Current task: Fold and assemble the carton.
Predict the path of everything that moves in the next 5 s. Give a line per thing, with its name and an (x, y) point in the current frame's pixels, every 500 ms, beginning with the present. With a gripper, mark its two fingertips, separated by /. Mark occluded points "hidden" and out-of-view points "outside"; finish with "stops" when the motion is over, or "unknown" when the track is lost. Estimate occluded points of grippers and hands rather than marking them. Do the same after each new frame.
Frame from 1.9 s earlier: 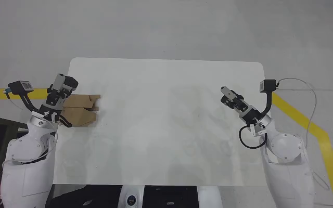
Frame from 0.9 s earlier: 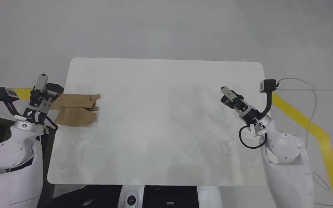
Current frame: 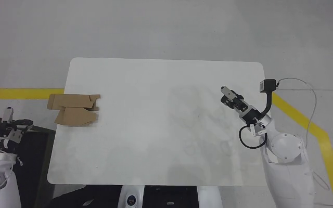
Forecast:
brown cardboard carton: (74, 109) (74, 109) (74, 109) (74, 109) (71, 104) (62, 89) (87, 73) (124, 81) (157, 93) (167, 112) (165, 115)
left gripper: (10, 108)/(28, 122) (29, 108)/(41, 124) (46, 102)/(52, 116) (52, 101)/(55, 111) (48, 98)/(51, 105) (37, 83)/(41, 90) (61, 56)/(61, 60) (104, 57)/(102, 59) (145, 62)/(142, 62) (166, 77)/(163, 76) (166, 80)/(163, 78)

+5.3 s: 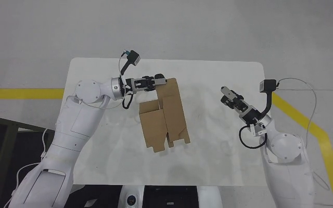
brown cardboard carton: (164, 116) (165, 116) (165, 119) (164, 132) (170, 139) (170, 138) (173, 139) (180, 126) (188, 108) (196, 96) (201, 93)
left gripper: (166, 81)/(163, 80) (167, 81)/(164, 80) (169, 84)/(166, 82) (176, 95)/(174, 93) (188, 103)/(186, 100) (188, 103)/(186, 101) (188, 103)/(186, 100) (186, 96)/(182, 96) (183, 87)/(176, 92) (182, 81)/(173, 89) (182, 79)/(174, 88)
right gripper: (222, 87)/(222, 99) (221, 88)/(222, 99) (216, 93)/(216, 102) (206, 109)/(202, 112) (196, 116)/(192, 117) (190, 118)/(190, 119) (190, 116)/(191, 117) (199, 108)/(199, 110) (210, 97)/(210, 101) (221, 90)/(221, 95) (226, 88)/(226, 93)

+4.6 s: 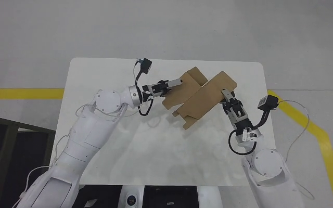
brown cardboard carton: (198, 96) (202, 92) (204, 89) (204, 89) (191, 91) (183, 102) (178, 114) (180, 115) (181, 117) (182, 116) (183, 115)
left gripper: (182, 81)/(173, 89) (181, 79)/(174, 88) (183, 78)/(176, 85) (182, 77)/(177, 79) (171, 77)/(167, 77) (167, 85)/(163, 84) (165, 95)/(161, 93) (167, 96)/(163, 94) (168, 97)/(165, 95) (167, 95)/(165, 96) (165, 92)/(162, 97)
right gripper: (223, 89)/(223, 95) (227, 87)/(226, 93) (229, 87)/(228, 92) (228, 87)/(227, 92) (228, 89)/(217, 103) (222, 104)/(213, 115) (214, 122)/(211, 126) (210, 124)/(208, 127) (205, 126)/(205, 128) (202, 127)/(204, 128) (202, 127)/(203, 128)

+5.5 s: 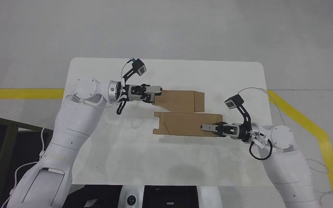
brown cardboard carton: (185, 114) (187, 114) (188, 114) (188, 113) (187, 112) (185, 112) (185, 111) (189, 107) (190, 108) (190, 110) (189, 111)
left gripper: (162, 89)/(160, 98) (165, 92)/(162, 102) (165, 94)/(162, 105) (164, 91)/(163, 102) (163, 88)/(163, 100) (166, 90)/(165, 101) (168, 91)/(166, 102) (163, 91)/(162, 102) (161, 92)/(158, 101) stops
right gripper: (201, 127)/(202, 128) (202, 127)/(204, 128) (203, 127)/(204, 128) (202, 126)/(203, 127) (201, 125)/(202, 127) (199, 125)/(201, 127) (199, 124)/(201, 126) (203, 121)/(204, 122) (205, 121)/(206, 123) (204, 123)/(206, 125) (204, 124)/(205, 126)

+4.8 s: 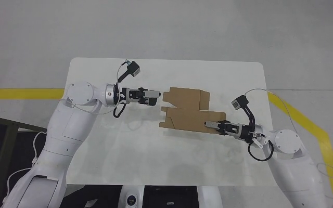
brown cardboard carton: (190, 111) (188, 112) (187, 113) (185, 115) (183, 116) (181, 116) (179, 116) (177, 118) (177, 118) (176, 119) (175, 121)
left gripper: (161, 94)/(156, 101) (160, 92)/(158, 101) (160, 91)/(159, 101) (160, 90)/(161, 100) (160, 89)/(162, 100) (162, 90)/(163, 102) (161, 93)/(162, 105) (162, 93)/(161, 105) (164, 100)/(160, 109) (162, 106)/(159, 111) (162, 107)/(158, 112)
right gripper: (204, 124)/(206, 125) (203, 125)/(204, 126) (201, 126)/(203, 128) (199, 127)/(201, 129) (196, 130)/(198, 131) (193, 132)/(195, 133) (192, 130)/(194, 131) (191, 132)/(193, 133) stops

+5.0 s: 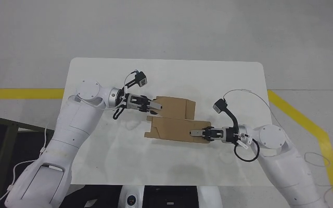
brown cardboard carton: (175, 121) (172, 118) (170, 116) (174, 118) (179, 118) (182, 117) (181, 117) (182, 118) (181, 118) stops
left gripper: (162, 107)/(158, 112) (159, 106)/(155, 111) (158, 106)/(154, 110) (163, 106)/(158, 111) (168, 107)/(163, 112) (168, 107)/(163, 112) (169, 108)/(164, 113) (168, 105)/(162, 110) (167, 101)/(165, 108) (165, 97)/(168, 106) (164, 94)/(170, 105)
right gripper: (190, 133)/(192, 134) (209, 114)/(209, 121) (204, 106)/(204, 109) (198, 111)/(193, 114) (196, 108)/(191, 113) (189, 108)/(191, 115) (182, 110)/(186, 114) (181, 111)/(185, 114) (180, 112)/(184, 115) stops

